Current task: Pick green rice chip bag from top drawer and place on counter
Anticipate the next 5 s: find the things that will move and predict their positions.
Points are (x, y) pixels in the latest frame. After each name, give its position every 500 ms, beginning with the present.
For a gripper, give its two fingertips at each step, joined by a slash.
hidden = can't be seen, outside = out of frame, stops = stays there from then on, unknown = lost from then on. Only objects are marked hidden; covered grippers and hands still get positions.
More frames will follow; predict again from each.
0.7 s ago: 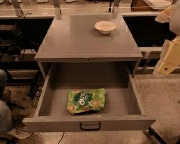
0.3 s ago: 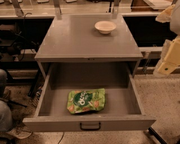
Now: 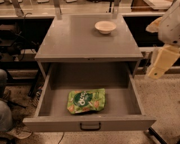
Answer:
green rice chip bag: (86, 101) (86, 101) (86, 101) (86, 101) (86, 101) (86, 101) (86, 101) (87, 101) (92, 96) (100, 86) (110, 68)
robot gripper: (149, 78)/(147, 29) (126, 92)/(125, 52) (114, 99)/(114, 64) (107, 102)/(107, 70) (99, 104)/(100, 74) (91, 106)/(91, 78) (87, 109)/(87, 82) (86, 109)/(86, 90) (90, 103)/(90, 91) (98, 91)/(97, 84) (107, 73)/(107, 65)

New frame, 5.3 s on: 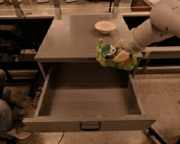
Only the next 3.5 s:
green rice chip bag: (116, 55) (116, 52) (111, 47) (104, 37) (99, 31) (94, 30) (91, 31) (89, 33)
robot gripper: (113, 60)/(113, 51) (113, 58)/(113, 48) (108, 52)/(109, 43) (102, 43)/(103, 34) (96, 37)/(97, 27) (93, 35)/(95, 23) (92, 37)/(97, 19) (92, 39)/(100, 14)

